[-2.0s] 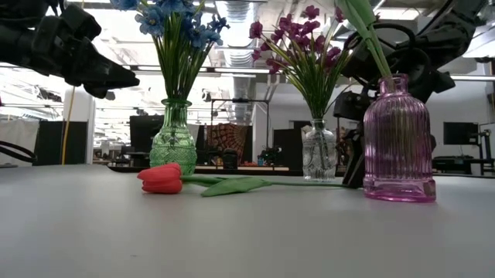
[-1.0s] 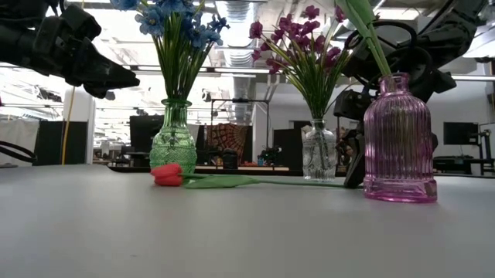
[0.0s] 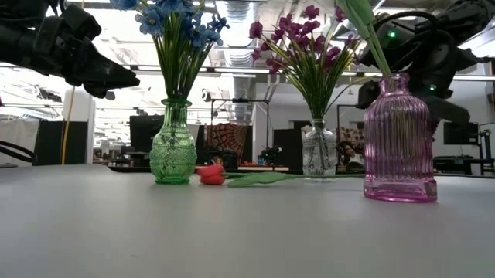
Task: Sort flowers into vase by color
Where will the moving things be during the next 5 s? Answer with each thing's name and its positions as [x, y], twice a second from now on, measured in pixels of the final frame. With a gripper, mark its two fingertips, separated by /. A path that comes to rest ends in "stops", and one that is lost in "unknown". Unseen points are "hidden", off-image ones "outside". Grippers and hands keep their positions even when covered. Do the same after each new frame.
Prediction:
red tulip with green stem: [285, 177] [324, 180] [363, 183] [407, 184] [457, 182] [462, 174] [456, 164] [447, 159] [438, 161] [431, 188] [431, 188]
robot's right gripper: [382, 172]/[382, 172] [435, 184]/[435, 184] outside outside outside outside outside outside outside outside [465, 135]/[475, 152]

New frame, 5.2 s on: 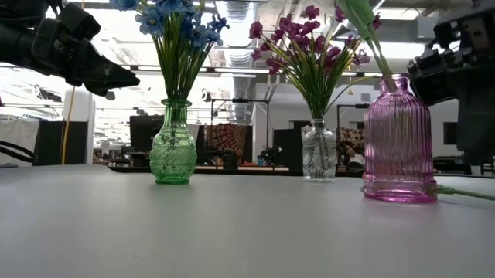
red tulip with green stem: [431, 188] [431, 188] [433, 189] [424, 190] [414, 189] [414, 182] [414, 128] [412, 82] [404, 38] [395, 10] [398, 16]
pink ribbed glass vase: [398, 143] [398, 143] [398, 143] [388, 142] [378, 141] stops
robot's right gripper: [459, 144]/[467, 158] [465, 159]/[472, 170] [463, 195]/[470, 205] [464, 203]/[469, 209] [467, 206]/[468, 207] [467, 189]/[468, 189] [457, 134]/[457, 134] [428, 88]/[428, 88] [408, 39]/[408, 39] [397, 5]/[397, 5] outside

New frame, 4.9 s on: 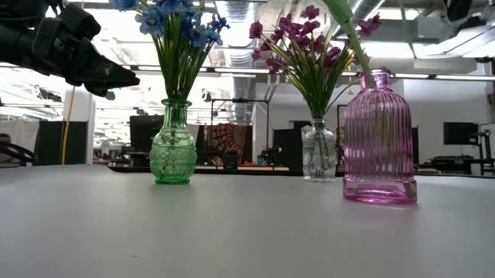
red tulip with green stem: [405, 15] [369, 19] [371, 26] [373, 37] [373, 54] [373, 64] stops
robot's left gripper: [138, 82]/[135, 78] [138, 82]/[135, 78] [138, 82]/[135, 78] [138, 82]/[135, 78] [138, 82]/[135, 78] [138, 82]/[135, 77] [135, 74]/[132, 72] [124, 65]/[124, 65] [126, 67]/[126, 67] stops
robot's right gripper: outside outside outside outside outside outside outside outside [384, 38]/[384, 38] [391, 74]/[391, 74] [389, 77]/[389, 77]

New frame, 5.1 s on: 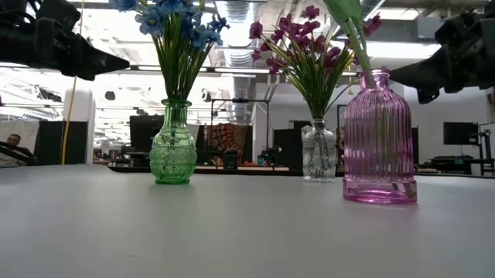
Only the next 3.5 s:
robot's right gripper: [389, 78]/[388, 78] [387, 80]/[387, 80] [391, 82]/[390, 82] [388, 87]/[388, 87] stops

